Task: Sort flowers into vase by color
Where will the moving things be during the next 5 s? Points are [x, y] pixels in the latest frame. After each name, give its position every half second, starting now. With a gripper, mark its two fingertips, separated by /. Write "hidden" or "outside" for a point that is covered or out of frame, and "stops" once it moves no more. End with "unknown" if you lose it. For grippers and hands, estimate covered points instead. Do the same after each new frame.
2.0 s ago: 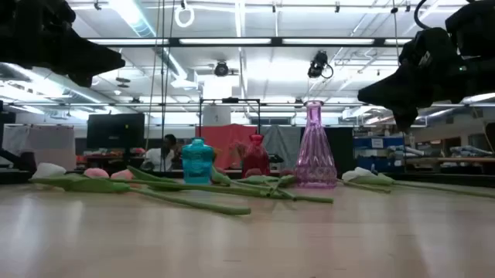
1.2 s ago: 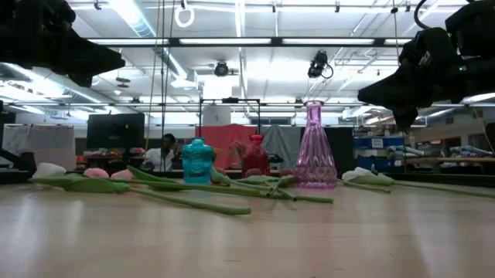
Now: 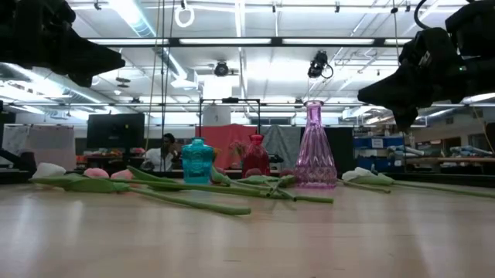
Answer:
white tulip: [396, 181] [396, 181] [396, 181] [396, 181] [396, 181] [396, 181] [396, 181] [396, 181] [396, 181] [394, 181] [386, 153]
robot's left gripper: [124, 64]/[120, 59] [124, 64]/[120, 59] [125, 38]/[121, 29] [121, 13]/[116, 2] [120, 13]/[116, 1] [121, 15]/[117, 3] [134, 33]/[133, 23] [139, 41]/[138, 33] [138, 46]/[138, 39] [138, 46]/[138, 39] [138, 51]/[137, 43]
robot's right gripper: [358, 95]/[357, 98] [358, 95]/[357, 98] [357, 90]/[356, 94] [357, 51]/[356, 56] [359, 41]/[358, 46] [355, 31]/[353, 36] [347, 94]/[349, 97] [382, 152]/[391, 152] [399, 179]/[408, 177] [400, 188]/[403, 188] [380, 154]/[380, 154]

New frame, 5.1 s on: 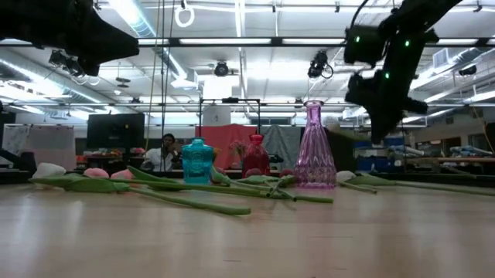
white tulip: [384, 146] [355, 109] [325, 72] [295, 36] [309, 61] [314, 92] [316, 94] [316, 94] [316, 95] stops
white tulip: [401, 185] [401, 185] [401, 185] [401, 185] [401, 185] [401, 185] [401, 185] [400, 185] [396, 179] [393, 148] [389, 118]
robot's right gripper: [373, 141]/[374, 142] [320, 49]/[320, 49] [302, 14]/[302, 15] [291, 30]/[291, 31] [307, 51]/[308, 59] [365, 107]/[370, 115] [401, 176]/[407, 175] [402, 193]/[406, 190] [407, 192]/[407, 191] [388, 146]/[388, 146] [378, 114]/[378, 114]

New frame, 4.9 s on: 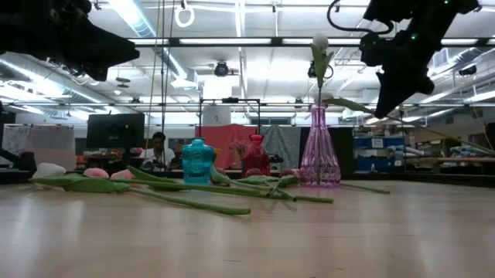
white tulip: [388, 119] [392, 116] [389, 100] [369, 56] [349, 32] [332, 19] [317, 37] [314, 75] [315, 88] stops
robot's left gripper: [139, 55]/[134, 48] [140, 53]/[136, 46] [138, 47]/[134, 41] [134, 51]/[130, 45] [132, 48]/[129, 41] [132, 47]/[131, 40] [132, 47]/[131, 40] [132, 48]/[131, 41] [132, 48]/[131, 41] [132, 49]/[131, 42] [138, 83]/[133, 75]
robot's right gripper: [378, 117]/[378, 117] [378, 113]/[379, 113] [378, 96]/[378, 96] [360, 52]/[360, 52] [341, 14]/[341, 14] outside [312, 17]/[312, 17] [312, 75]/[315, 78] [345, 91]/[349, 100] [388, 117]/[394, 122] [402, 140]/[409, 142]

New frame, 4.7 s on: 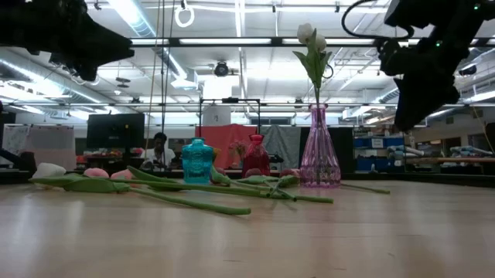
dark red tulip: [241, 185] [241, 185] [241, 185] [241, 185] [241, 185] [241, 185] [240, 185] [235, 163] [243, 99] [263, 70] [262, 36]
dark red tulip: [263, 182] [263, 182] [263, 182] [263, 182] [263, 182] [263, 182] [263, 182] [289, 184] [305, 185] stops
dusky pink tulip: [282, 181] [282, 181] [282, 181] [282, 181] [282, 181] [282, 181] [282, 181] [302, 184] [314, 185] stops
robot's left gripper: [134, 56]/[132, 48] [140, 95]/[133, 88] [158, 122]/[153, 118] [174, 161]/[167, 163] [182, 97]/[176, 94] [183, 64]/[176, 57] [166, 69]/[157, 61] [159, 67]/[147, 57] [157, 66]/[145, 55] [161, 60]/[149, 50] [179, 54]/[172, 45]
robot's right gripper: [397, 128]/[405, 131] [399, 141]/[406, 142] [386, 131]/[389, 137] [340, 108]/[341, 119] [244, 110]/[255, 115] [212, 159]/[227, 157] [224, 188]/[238, 186] [234, 184]/[234, 184] [238, 95]/[239, 95] [277, 60]/[277, 60] [260, 42]/[260, 42]

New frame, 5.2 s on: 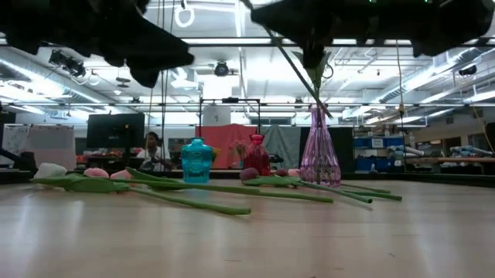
dark red tulip: [259, 19] [256, 6] [259, 0] [267, 1] [269, 4] [267, 9] [264, 13] [257, 23] [255, 29] [256, 33] [257, 33]
robot's left gripper: [195, 60]/[190, 51] [248, 35]/[249, 24] [265, 6]/outside outside [269, 1]/outside outside [269, 4]/[269, 4] [261, 38]/[261, 38] [260, 42]/[260, 42] [261, 47]/[261, 47] [260, 56]/[260, 49]
robot's right gripper: [251, 14]/[251, 15] outside outside outside outside outside outside [250, 9]/[257, 24] [249, 14]/[256, 29] [237, 17]/[241, 23] [241, 22]/[242, 23]

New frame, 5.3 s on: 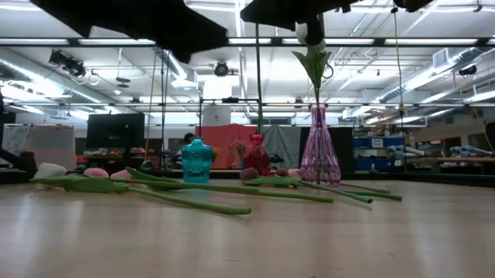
dark red tulip: [257, 31] [266, 5] [282, 3] [274, 27] [260, 57] [262, 60] [263, 69] [258, 64] [260, 77] [260, 93] [254, 115]
robot's left gripper: [226, 41]/[224, 33] [188, 46]/[183, 39] [190, 49]/[186, 45] [193, 57]/[191, 53] stops
robot's right gripper: [242, 18]/[243, 18] outside outside [260, 24]/[260, 25] [246, 59]/[246, 60] [256, 58]/[256, 58] [254, 68]/[254, 68] [249, 62]/[248, 62] [248, 75]/[248, 75] [251, 90]/[251, 93] [259, 114]/[260, 119]

